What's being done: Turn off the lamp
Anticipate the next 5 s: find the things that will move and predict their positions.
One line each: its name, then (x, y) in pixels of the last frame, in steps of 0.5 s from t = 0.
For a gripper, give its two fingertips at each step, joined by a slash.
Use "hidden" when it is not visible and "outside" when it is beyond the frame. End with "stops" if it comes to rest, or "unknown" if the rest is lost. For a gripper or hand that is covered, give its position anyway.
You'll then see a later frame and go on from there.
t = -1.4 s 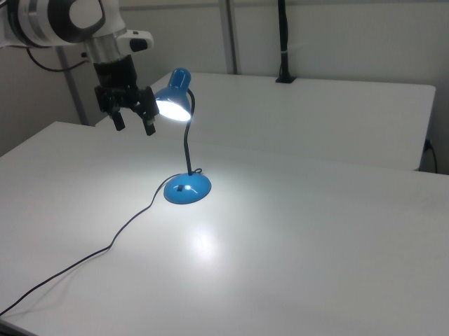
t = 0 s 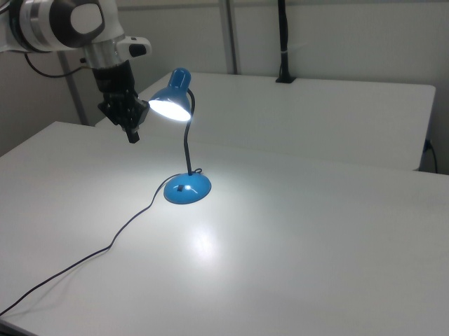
gripper: (136, 142)/(135, 142) (146, 152)/(146, 152) (165, 174)/(165, 174) (175, 187)/(175, 187) (180, 188)/(180, 188) (180, 190)/(180, 190) (179, 194)/(179, 194) (163, 194)/(163, 194) (144, 161)/(141, 161) (145, 137)/(121, 135) (151, 133)/(121, 131)

